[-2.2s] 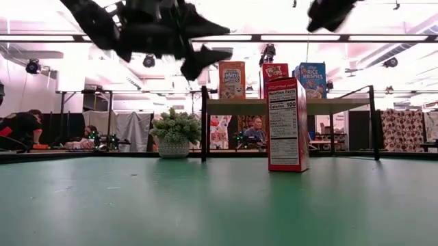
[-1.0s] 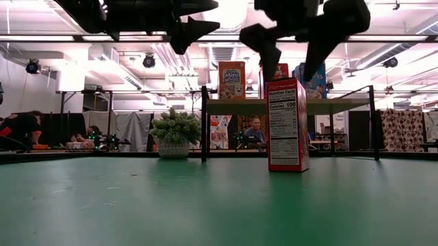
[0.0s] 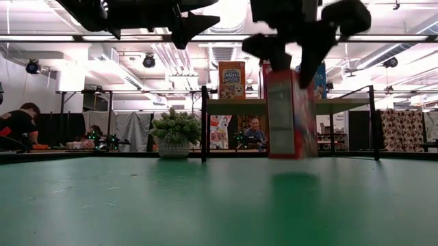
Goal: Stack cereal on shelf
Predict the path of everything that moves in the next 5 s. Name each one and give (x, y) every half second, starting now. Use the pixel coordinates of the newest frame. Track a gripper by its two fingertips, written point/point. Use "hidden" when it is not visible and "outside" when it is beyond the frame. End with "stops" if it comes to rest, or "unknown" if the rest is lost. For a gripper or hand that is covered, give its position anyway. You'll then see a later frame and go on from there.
red Froot Loops cereal box: (292, 114) (277, 54) (277, 56) (280, 72) (279, 75) (279, 76) (285, 78) (285, 78) (285, 78) (283, 78) (279, 79)
robot's right gripper: (303, 89)/(283, 92) (287, 29)/(277, 36) (285, 43)/(282, 47) (285, 54)/(282, 58) (284, 58)/(282, 61) (282, 58)/(281, 61) (283, 58)/(281, 62) (277, 40)/(278, 44) (297, 40)/(297, 42) (302, 60)/(302, 60) (298, 62)/(298, 62)

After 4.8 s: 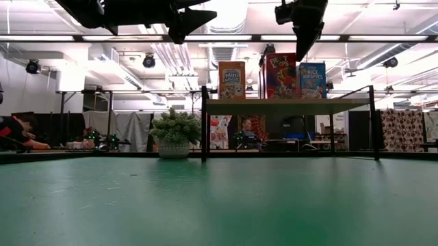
robot's left gripper: (215, 12)/outside (215, 12)/outside (215, 13)/outside (215, 14)/outside (215, 14)/outside (216, 19)/(214, 4) (220, 32)/(221, 22) (219, 34)/(221, 23) (219, 34)/(221, 23) (219, 32)/(220, 21) (224, 24)/(223, 7)
robot's right gripper: (298, 62)/(298, 62) (298, 63)/(298, 63) (299, 62)/(299, 62) (288, 49)/(288, 49) (292, 62)/(292, 62) (287, 56)/(287, 56) (253, 42)/(253, 42) (257, 56)/(257, 56) (260, 57)/(260, 57) (262, 30)/(262, 30) (262, 19)/(262, 19)

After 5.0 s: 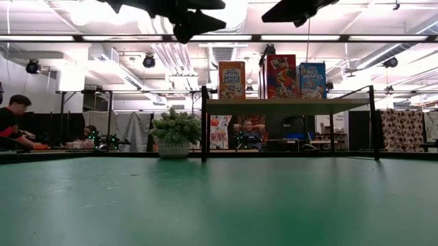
blue Rice Krispies cereal box: hidden hidden hidden hidden hidden hidden hidden hidden (93, 24) (214, 1) (256, 0)
robot's left gripper: (224, 24)/(223, 7) (146, 33)/(136, 7) (24, 38)/outside outside outside outside outside outside outside outside outside
robot's right gripper: (262, 19)/(262, 19) (277, 3)/(277, 3) (277, 2)/(277, 2) (277, 2)/(277, 2) outside outside outside (278, 0)/(278, 0) outside outside outside

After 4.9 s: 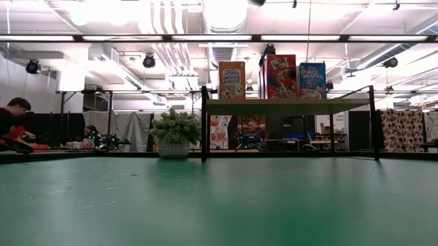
blue Rice Krispies cereal box: (256, 0) hidden hidden (300, 7) (306, 21) (311, 31) (311, 36) (306, 32) (302, 31) (304, 29) (307, 29)
robot's left gripper: outside outside outside outside (287, 12)/(292, 11) (289, 21)/(294, 20) (290, 24)/(295, 23) (282, 18)/(285, 14) (280, 18)/(282, 14) (280, 17)/(283, 12) (282, 14)/(285, 8)
robot's right gripper: outside outside outside outside outside outside outside outside outside outside outside/(302, 3)

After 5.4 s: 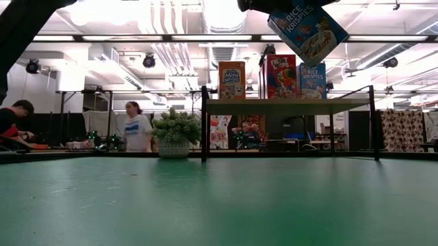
blue Rice Krispies cereal box: (308, 29) (306, 29) (306, 29) (311, 31) (316, 39) (325, 41) (327, 59) (326, 73) stops
robot's left gripper: (282, 14)/(285, 8) (282, 14)/(285, 8) (285, 10)/(288, 5) outside outside outside outside outside outside outside outside
robot's right gripper: (305, 3)/(300, 11) (301, 10)/(298, 14) (301, 8)/(298, 12) (307, 14)/(306, 17) (316, 23)/(315, 26) (327, 34)/(329, 37) (326, 60)/(330, 62) (327, 73)/(332, 74) (327, 78)/(334, 80) (327, 71)/(335, 73) (329, 44)/(336, 49)

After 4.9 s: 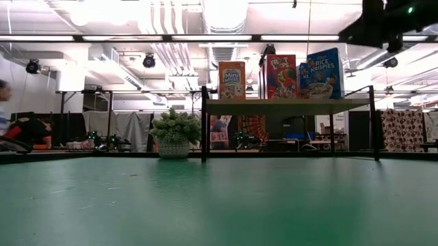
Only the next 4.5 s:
robot's left gripper: outside outside outside outside (193, 9)/(192, 2) stops
robot's right gripper: (329, 51)/(337, 55) (314, 37)/(321, 43) (301, 31)/(309, 36) (308, 32)/(315, 35) (313, 42)/(323, 46) (314, 45)/(324, 50) (314, 49)/(322, 54) (320, 58)/(327, 61) stops

